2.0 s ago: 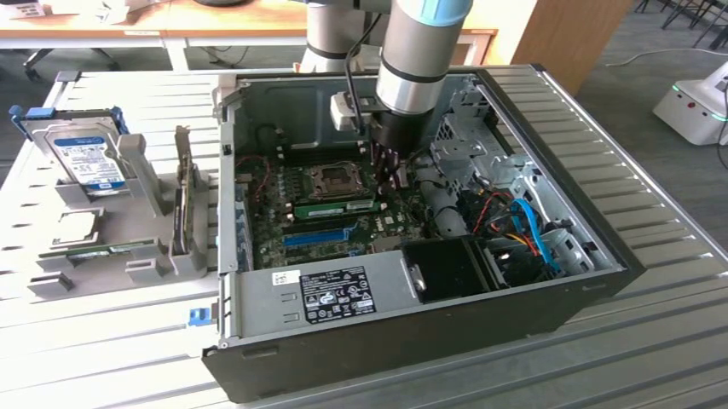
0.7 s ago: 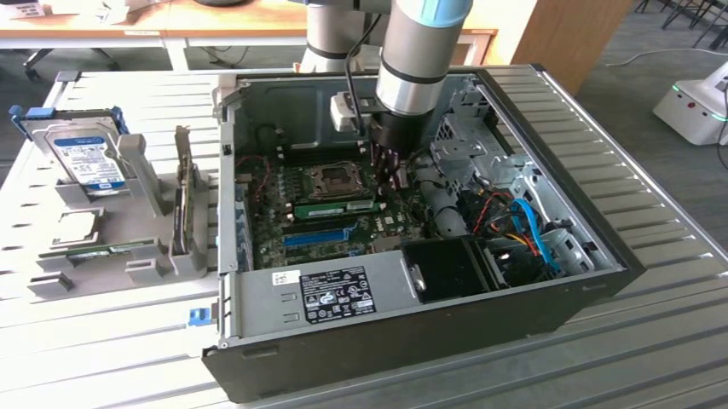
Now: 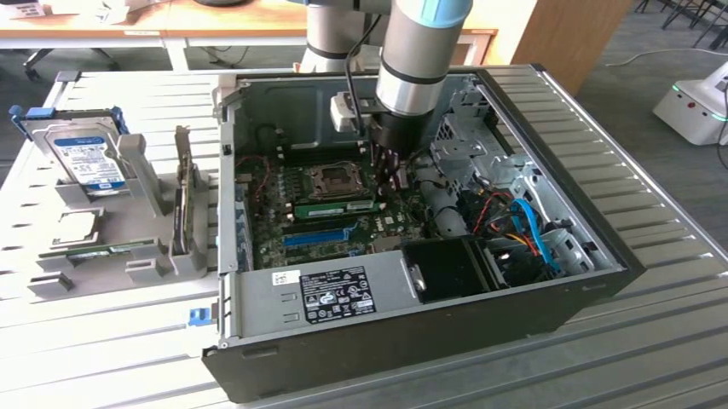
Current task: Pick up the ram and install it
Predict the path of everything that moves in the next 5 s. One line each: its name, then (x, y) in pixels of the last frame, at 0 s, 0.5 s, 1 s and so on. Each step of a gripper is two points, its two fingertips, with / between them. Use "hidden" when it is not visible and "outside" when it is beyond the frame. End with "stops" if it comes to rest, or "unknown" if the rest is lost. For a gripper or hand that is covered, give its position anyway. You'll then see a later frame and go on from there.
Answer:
black robot gripper: (374, 202)/(388, 193) (374, 202)/(388, 193) (374, 202)/(388, 193) (374, 202)/(388, 193) (372, 200)/(385, 191) (369, 197)/(382, 188) (366, 194)/(379, 185) (364, 192)/(376, 183) (358, 191)/(370, 182) (349, 192)/(361, 184) (340, 193)/(353, 185)

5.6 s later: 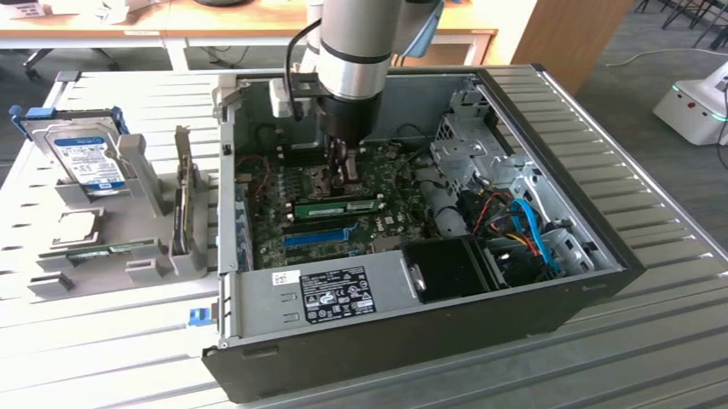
black robot gripper: (330, 194)/(342, 186) (327, 194)/(339, 186) (323, 195)/(336, 187) (321, 197)/(333, 189) (321, 197)/(333, 189) (320, 198)/(332, 190) stops

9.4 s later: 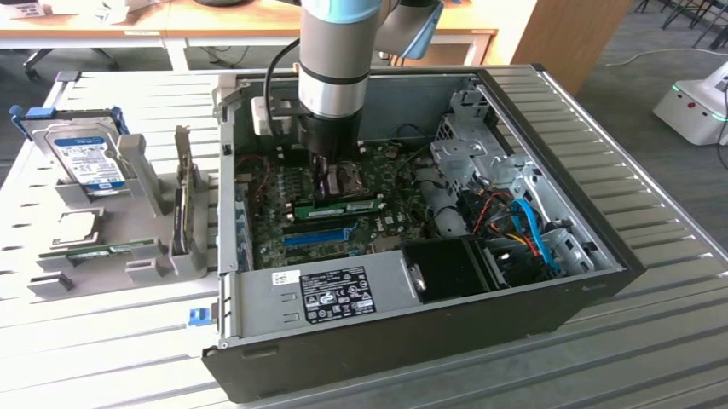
black robot gripper: (316, 207)/(328, 199) (316, 207)/(328, 199) (316, 207)/(328, 199) (316, 207)/(328, 199) (316, 206)/(328, 198) (316, 205)/(328, 198) (316, 205)/(328, 197) (316, 202)/(328, 194) (316, 197)/(328, 189) (316, 192)/(327, 183) (315, 185)/(327, 176)

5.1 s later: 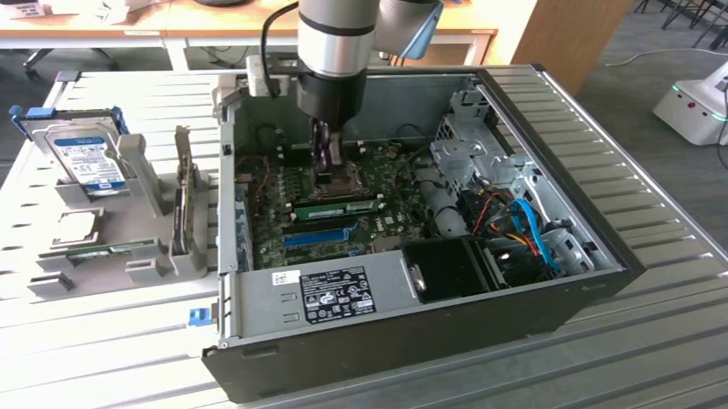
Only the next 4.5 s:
black robot gripper: (315, 184)/(326, 175) (315, 178)/(326, 168) (315, 174)/(326, 163) (315, 170)/(326, 158) (314, 166)/(326, 155) (315, 164)/(327, 153) (317, 164)/(329, 153) (318, 164)/(331, 152) (322, 163)/(334, 152) (326, 163)/(338, 151)

